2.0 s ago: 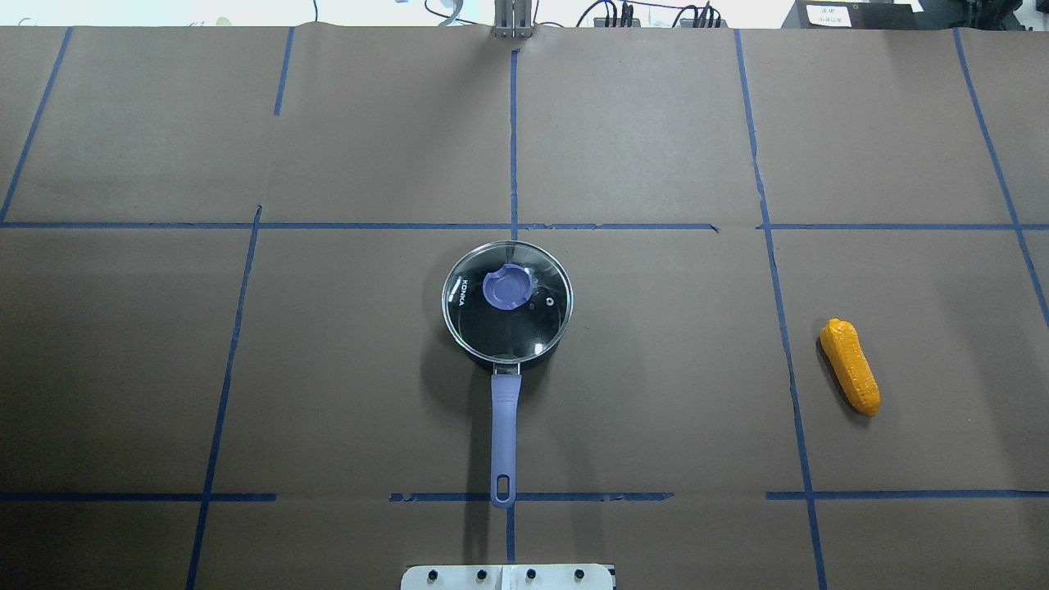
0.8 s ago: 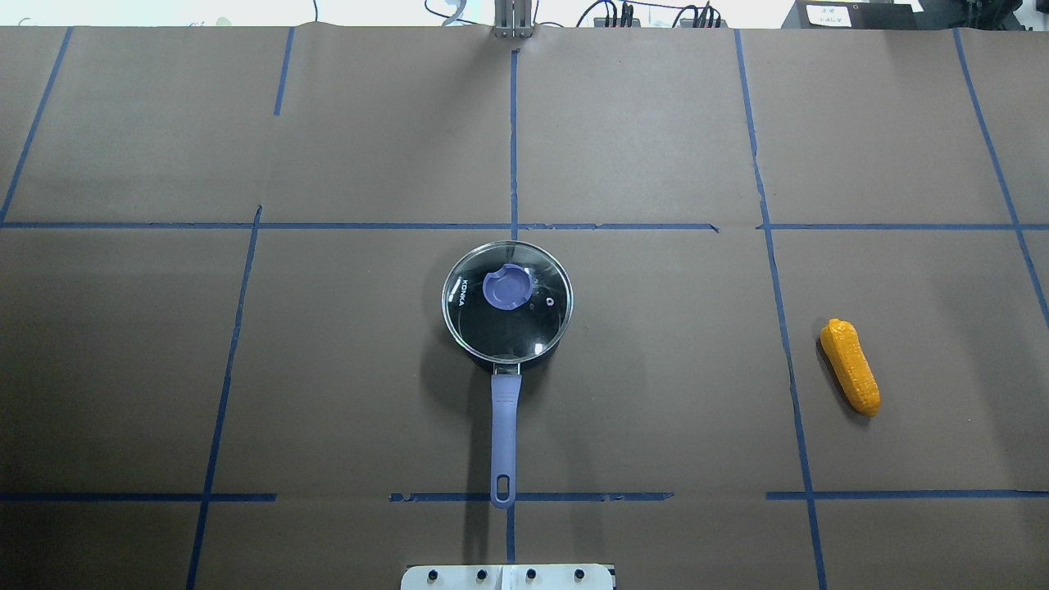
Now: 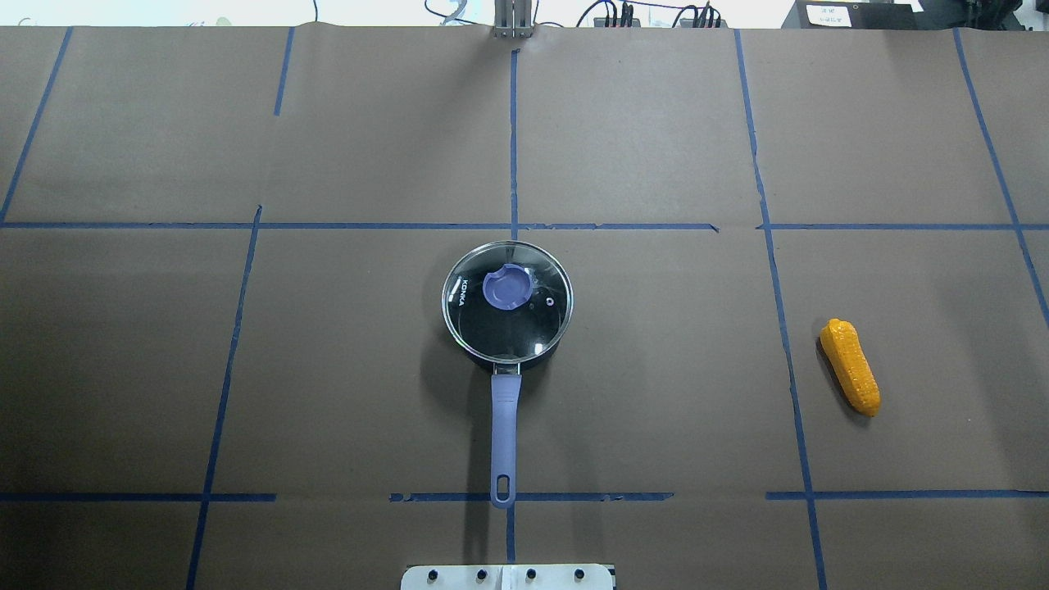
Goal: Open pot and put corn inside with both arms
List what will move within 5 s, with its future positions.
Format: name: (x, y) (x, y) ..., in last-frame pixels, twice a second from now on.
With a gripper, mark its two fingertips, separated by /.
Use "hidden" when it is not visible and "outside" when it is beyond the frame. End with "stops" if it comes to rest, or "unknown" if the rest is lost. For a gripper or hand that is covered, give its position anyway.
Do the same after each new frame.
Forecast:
robot's left gripper: outside outside outside outside outside/(6, 221) (185, 226)/(256, 230) (365, 263)/(438, 270) (462, 266)/(532, 269) (471, 270)/(539, 270) (471, 282)/(538, 282) (477, 290)/(536, 289)

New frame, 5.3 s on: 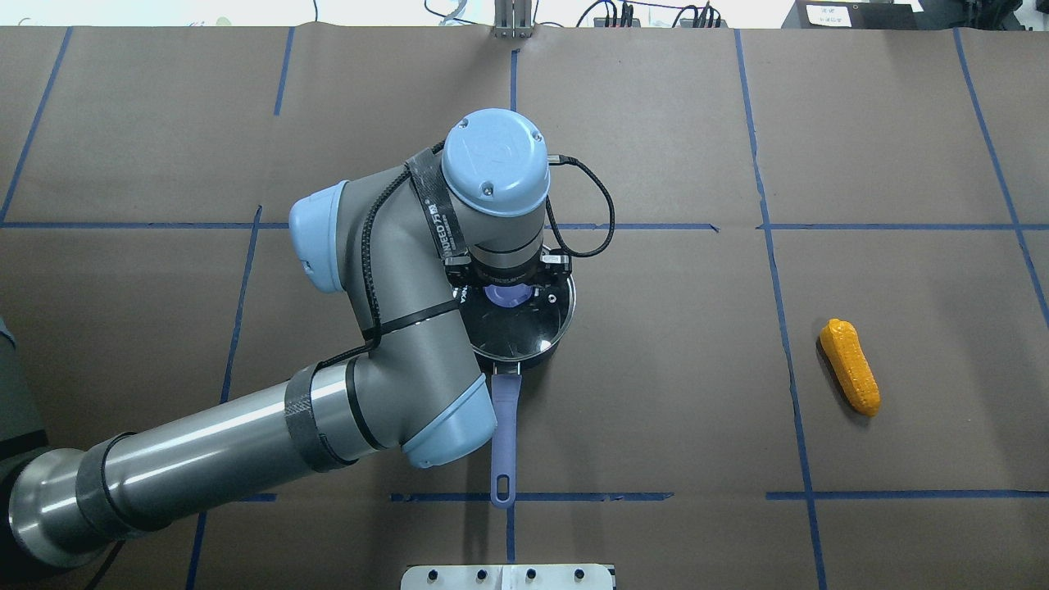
glass lid with blue knob: (510, 300) (429, 275) (306, 301) (297, 327) (295, 338) stops
robot's left gripper: (485, 286)/(532, 285) (405, 259)/(456, 260) (279, 287)/(326, 295) (269, 317)/(313, 323) (266, 326)/(309, 331) (259, 319)/(319, 327) (177, 279)/(243, 286) (76, 263)/(143, 275) (67, 261)/(134, 273) stops
robot's right gripper: outside outside outside outside outside outside (1025, 301)/outside (906, 333)/(962, 323) (845, 368)/(900, 357) (830, 376)/(882, 364) (827, 371)/(855, 365)

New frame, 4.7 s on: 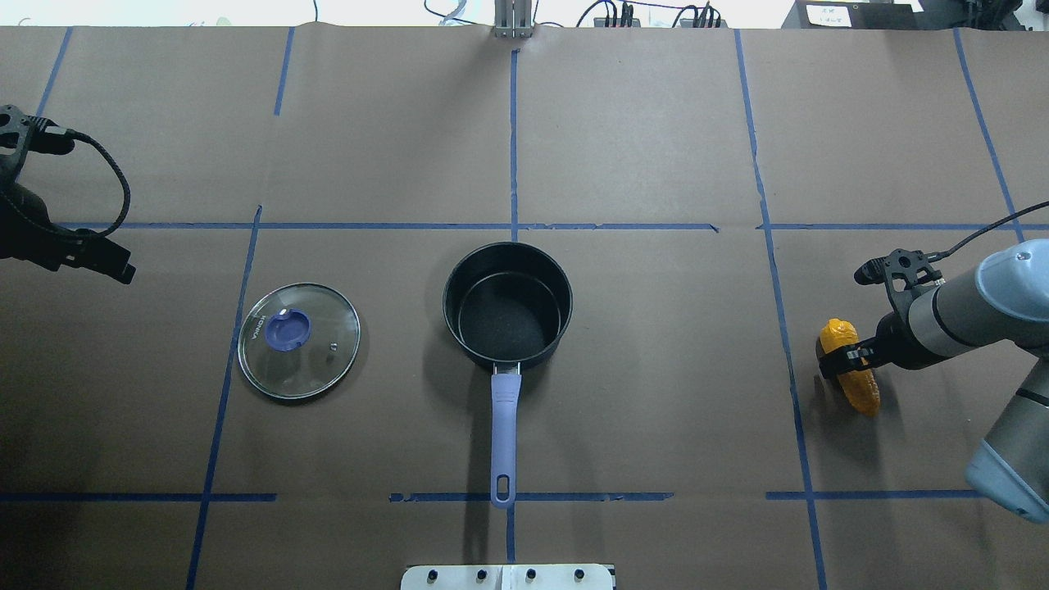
yellow corn cob: (849, 365) (842, 361) (720, 328) (564, 314) (522, 316) (512, 318) stops
robot's left gripper: (61, 263)/(128, 275) (60, 264)/(127, 276) (54, 262)/(122, 274) (50, 263)/(118, 274) (49, 262)/(117, 273) (49, 262)/(118, 273) (21, 261)/(89, 277) outside outside outside outside
robot's right gripper: (822, 373)/(871, 361) (822, 368)/(844, 362) (699, 324)/(723, 324) (537, 311)/(564, 316) (504, 313)/(531, 318) (494, 310)/(533, 318) (607, 286)/(670, 298) (898, 265)/(958, 264) outside outside outside

